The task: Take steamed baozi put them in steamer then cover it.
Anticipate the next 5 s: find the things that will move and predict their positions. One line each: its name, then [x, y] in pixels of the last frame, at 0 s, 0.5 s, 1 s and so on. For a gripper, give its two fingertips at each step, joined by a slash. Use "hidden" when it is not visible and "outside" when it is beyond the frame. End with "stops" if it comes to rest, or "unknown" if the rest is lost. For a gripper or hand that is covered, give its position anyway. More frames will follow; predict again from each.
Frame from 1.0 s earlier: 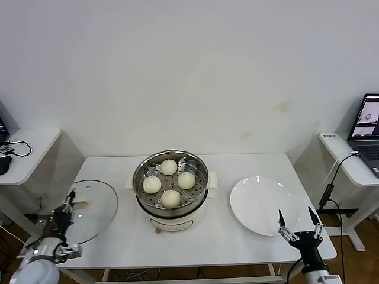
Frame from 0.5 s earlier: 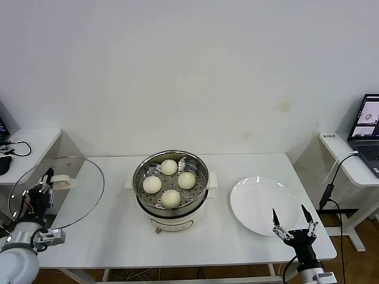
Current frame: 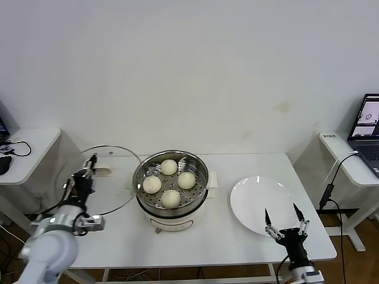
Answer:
glass lid with white handle: [99, 180] [132, 174] [151, 173] [161, 176] [171, 179] stops
robot's left gripper: [92, 157]/[93, 159] [128, 151]/[129, 153] [154, 150]/[155, 152] [167, 154]/[167, 156] [167, 157]/[168, 159] [169, 158]/[169, 159] [168, 156]/[168, 158] [167, 156]/[168, 160] [166, 153]/[169, 169] [157, 162]/[166, 180] [103, 186]/[132, 195]
robot's right gripper: [296, 206]/[269, 210] [285, 206]/[259, 211] [280, 209]/[255, 215] [279, 211]/[254, 216] [280, 211]/[255, 217] [279, 212]/[254, 218] [279, 213]/[254, 219] [277, 213]/[253, 219] [276, 214]/[251, 220] [277, 214]/[252, 222] [277, 217]/[252, 224]

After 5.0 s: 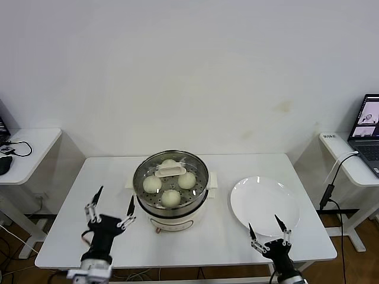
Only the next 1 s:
robot's left gripper: [103, 186]/[132, 195] [89, 220]/[120, 221] [85, 234]/[115, 232]
robot's right gripper: [277, 217]/[252, 224] [280, 226]/[255, 234] [275, 229]/[251, 237]

